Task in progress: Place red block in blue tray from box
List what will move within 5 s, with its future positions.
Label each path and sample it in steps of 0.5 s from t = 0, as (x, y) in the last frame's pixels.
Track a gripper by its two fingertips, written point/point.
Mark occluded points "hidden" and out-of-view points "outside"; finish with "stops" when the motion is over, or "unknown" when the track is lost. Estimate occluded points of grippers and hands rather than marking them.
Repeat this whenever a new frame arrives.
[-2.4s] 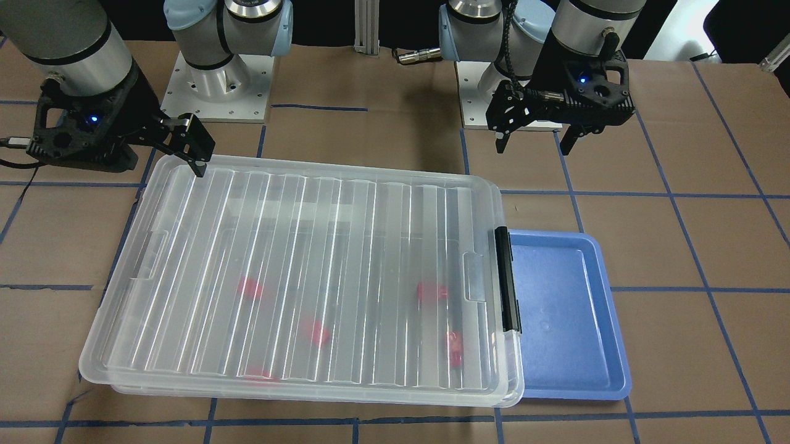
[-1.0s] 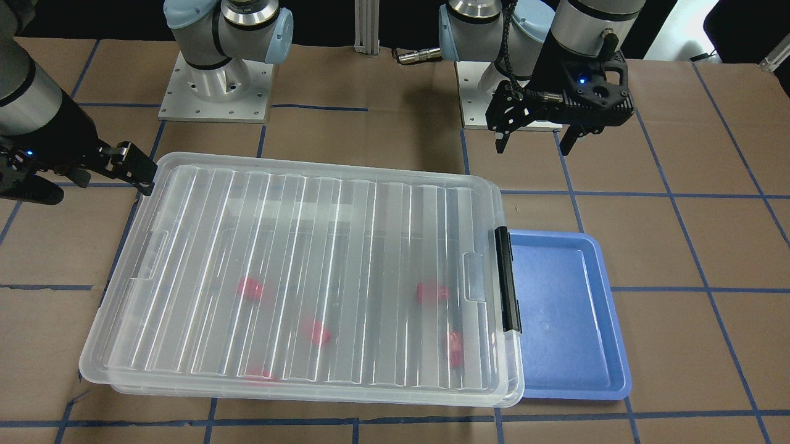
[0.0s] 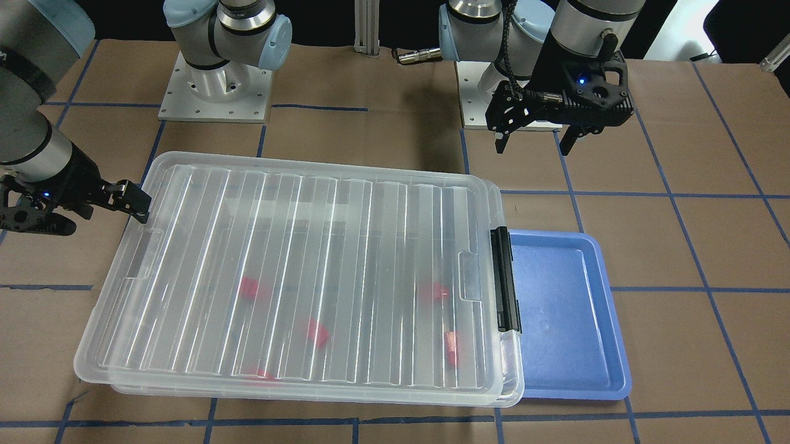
clear plastic box lid: (305, 273) (287, 272) (268, 272) (238, 270) (208, 267) (194, 267) (184, 266) stops
robot's left gripper: (559, 152)/(501, 150) (559, 153)/(501, 150) (560, 164)/(502, 145) (550, 180)/(508, 144) (529, 219)/(511, 173) (492, 247)/(482, 200) (465, 279)/(459, 234) (452, 298)/(448, 253) (446, 310)/(443, 266) (429, 318)/(428, 276) (432, 316)/(431, 281)
robot's right gripper: (145, 218)/(93, 214) (143, 219)/(92, 217) (113, 219)/(58, 217) (84, 213)/(28, 212) (53, 205)/outside (22, 196)/outside (4, 187)/outside (49, 183)/outside (147, 183)/(83, 170) (200, 172)/(139, 163) (191, 172)/(129, 161)

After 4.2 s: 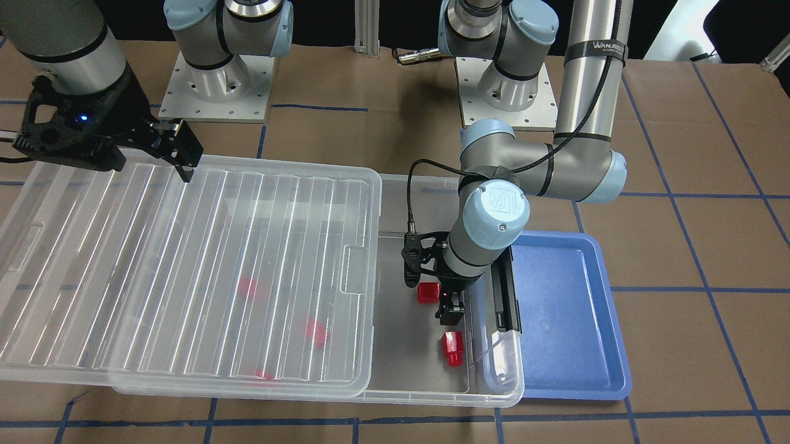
clear plastic box lid: (184, 266) (184, 266) (184, 266) (184, 266) (184, 266) (184, 266) (184, 266) (186, 267) (192, 268) (217, 269) (243, 270)
red block: (432, 292) (432, 295) (432, 297) (465, 281) (498, 265) (523, 265) (542, 276) (556, 286) (551, 295) stops
robot's left gripper: (439, 314)/(437, 271) (429, 318)/(428, 278) (432, 308)/(432, 291) (436, 302)/(435, 285) (480, 272)/(477, 254) (547, 273)/(542, 254) (570, 280)/(567, 264) (556, 299)/(555, 283) (552, 306)/(551, 290) (563, 314)/(558, 275) (571, 264)/(564, 220)
robot's right gripper: (185, 177)/(122, 166) (194, 172)/(133, 161) (194, 172)/(132, 161) (196, 170)/(134, 160) (147, 179)/(84, 169) (36, 185)/outside outside outside (11, 222)/outside (36, 223)/outside (68, 223)/(14, 224)

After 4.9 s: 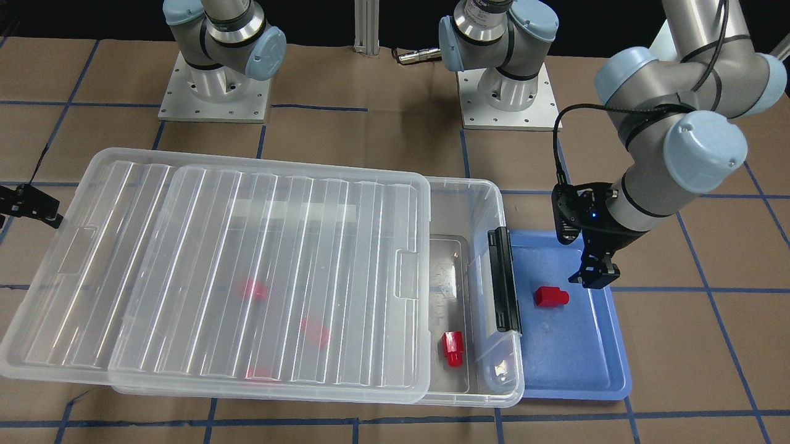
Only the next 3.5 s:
clear plastic box lid: (238, 270) (258, 271) (278, 273) (293, 274) stops
robot's left gripper: (571, 278)/(565, 235) (556, 219)/(550, 173) (548, 197)/(521, 152) (572, 179)/(517, 148) (584, 154)/(521, 147) (581, 135)/(521, 137) stops
robot's right gripper: (60, 223)/(6, 223) (94, 225)/(39, 227) (116, 227)/(62, 229) (132, 228)/(77, 231) (149, 228)/(96, 233) (144, 213)/(84, 217) (185, 183)/(120, 180) (193, 169)/(128, 164)

